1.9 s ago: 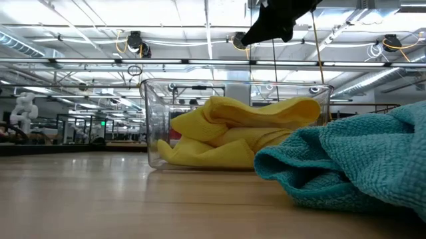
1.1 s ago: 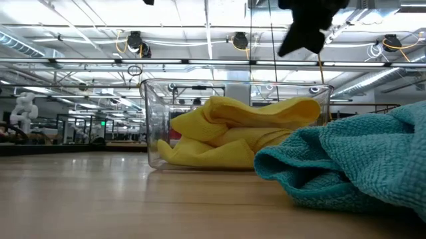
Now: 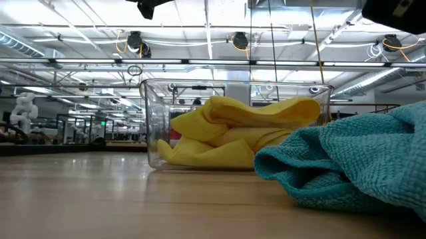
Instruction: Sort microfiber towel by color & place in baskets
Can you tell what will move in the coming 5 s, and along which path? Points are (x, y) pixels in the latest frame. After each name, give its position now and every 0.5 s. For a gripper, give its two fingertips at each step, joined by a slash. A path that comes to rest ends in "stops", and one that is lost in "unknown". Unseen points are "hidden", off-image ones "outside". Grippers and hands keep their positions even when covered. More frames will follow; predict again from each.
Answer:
teal microfiber towel: (356, 159) (356, 159) (355, 161) (355, 163) (343, 111) (299, 20) (243, 3) (220, 2) hidden hidden hidden
robot's left gripper: outside (194, 1)/outside (196, 9)/(196, 5) (196, 9)/(196, 5) (196, 9)/(196, 5) outside outside outside (188, 2)/outside stops
robot's right gripper: outside outside/(414, 84) outside/(415, 114) outside/(422, 211) outside outside outside outside (242, 67)/(243, 67) (240, 122)/(241, 122) (238, 120)/(242, 118)

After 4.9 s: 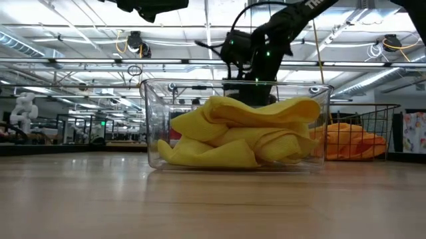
robot's left gripper: (188, 3)/outside (188, 3)/outside (188, 3)/outside (188, 2)/outside (187, 2)/outside (178, 46)/(177, 44) (172, 72)/(171, 72) (165, 83)/(163, 82) (158, 82)/(158, 82) (131, 90)/(131, 90) (127, 70)/(127, 70)
robot's right gripper: (239, 129)/(243, 127) (233, 108)/(238, 106) (231, 120)/(231, 120) (227, 108)/(227, 108) (255, 22)/(255, 22) (316, 60)/(316, 60) (342, 66)/(342, 66) (346, 78)/(346, 78) (347, 81)/(347, 81) (340, 83)/(340, 83) (342, 73)/(342, 73)

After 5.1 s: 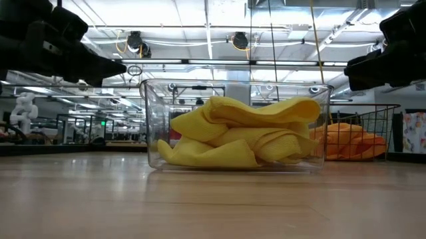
robot's left gripper: (125, 68)/(125, 68) (122, 63)/(122, 63) (122, 64)/(122, 64) (121, 60)/(121, 60) (122, 58)/(122, 58) (124, 65)/(124, 65) (120, 57)/(120, 57) (114, 59)/(114, 59) (108, 56)/(108, 56) stops
robot's right gripper: (344, 71)/(344, 71) (360, 46)/(360, 46) (363, 45)/(363, 45) (349, 53)/(349, 53) (344, 55)/(344, 55) stops

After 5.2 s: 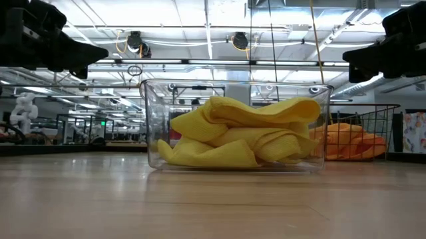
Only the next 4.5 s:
robot's left gripper: (106, 55)/(106, 55) (106, 55)/(106, 55) (106, 55)/(106, 55) (106, 55)/(106, 55) (100, 50)/(100, 50) (96, 51)/(96, 51) stops

